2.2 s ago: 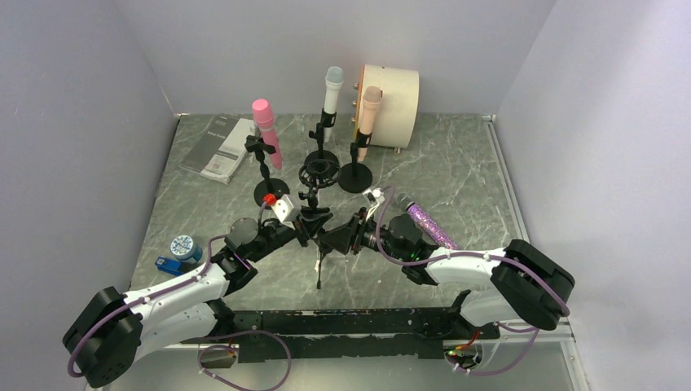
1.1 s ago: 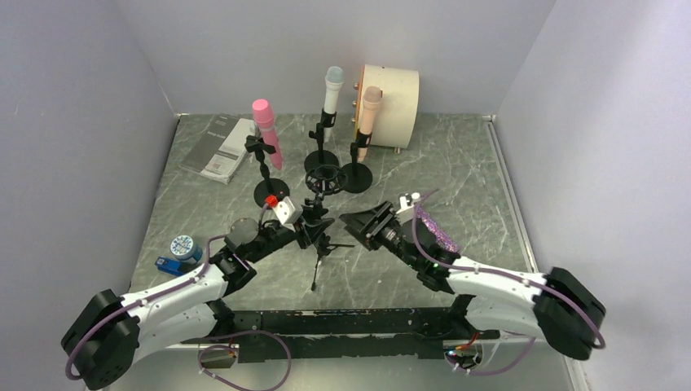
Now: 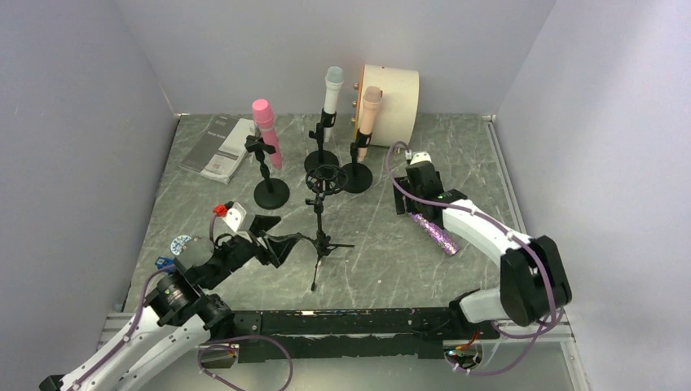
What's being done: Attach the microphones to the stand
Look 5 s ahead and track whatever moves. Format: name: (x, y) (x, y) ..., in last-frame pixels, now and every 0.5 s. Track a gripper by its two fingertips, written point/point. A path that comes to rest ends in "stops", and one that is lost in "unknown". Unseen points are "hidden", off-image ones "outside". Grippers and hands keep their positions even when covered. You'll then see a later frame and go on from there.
purple glitter microphone: (426, 225) (426, 225) (421, 228) (413, 194) (387, 161) (358, 116) (331, 116) (330, 122) (326, 126) (323, 135) (326, 161)
robot's left gripper: (281, 218)/(300, 233) (262, 221)/(289, 229) (257, 218)/(283, 223) (255, 213)/(283, 214) (252, 210)/(280, 213) (258, 209)/(285, 213) (260, 209)/(287, 213) stops
robot's right gripper: (402, 204)/(427, 201) (403, 214)/(420, 207) (403, 215)/(412, 211) (400, 182)/(412, 178) (386, 150)/(398, 144) (346, 108)/(361, 98) (325, 98)/(338, 91) (318, 109)/(330, 103) (319, 108)/(332, 104) (312, 119)/(325, 116) (315, 144)/(326, 139)

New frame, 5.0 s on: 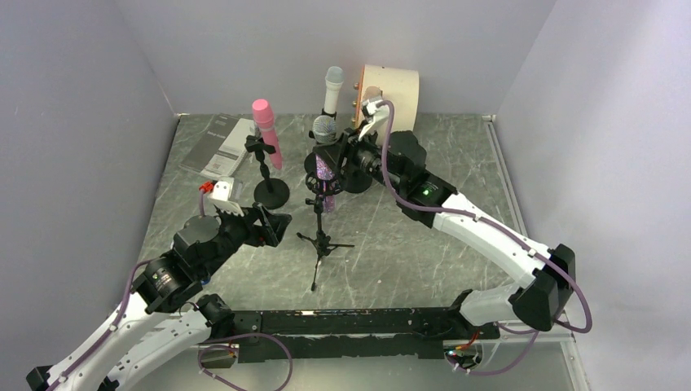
black tripod stand with ring mount: (322, 223) (322, 223) (322, 223) (322, 223) (322, 222) (323, 218) (321, 216) (352, 206) (390, 194) (403, 179) (407, 180)
purple glitter microphone: (326, 163) (326, 173) (326, 172) (326, 172) (326, 172) (328, 165) (326, 168) (366, 161) (416, 151) (433, 136) (439, 139)
robot's left gripper: (263, 210)/(290, 215) (263, 210)/(290, 215) (263, 211)/(290, 216) (265, 217)/(292, 221) (260, 219)/(287, 219) (252, 218)/(280, 218) stops
robot's right gripper: (316, 147)/(327, 143) (315, 159)/(328, 152) (321, 161)/(340, 151) (346, 200)/(365, 184) (325, 246)/(338, 228) (310, 235)/(322, 221) (312, 232)/(316, 227) (338, 215)/(344, 212) (378, 197)/(383, 196) (389, 182)/(395, 181) (386, 186)/(403, 185)

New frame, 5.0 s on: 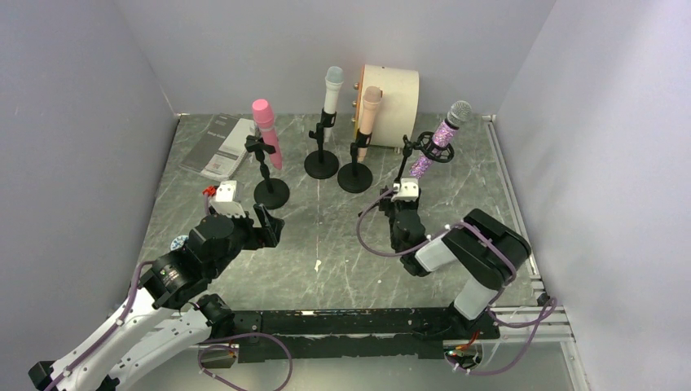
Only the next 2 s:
robot's left gripper: (253, 220)/(282, 220) (253, 220)/(283, 221) (246, 215)/(277, 215) (215, 209)/(250, 210) (191, 213)/(229, 213)
robot's right gripper: (386, 185)/(403, 185) (380, 192)/(405, 191) (396, 200)/(421, 204) (451, 202)/(478, 222) (474, 208)/(505, 230)

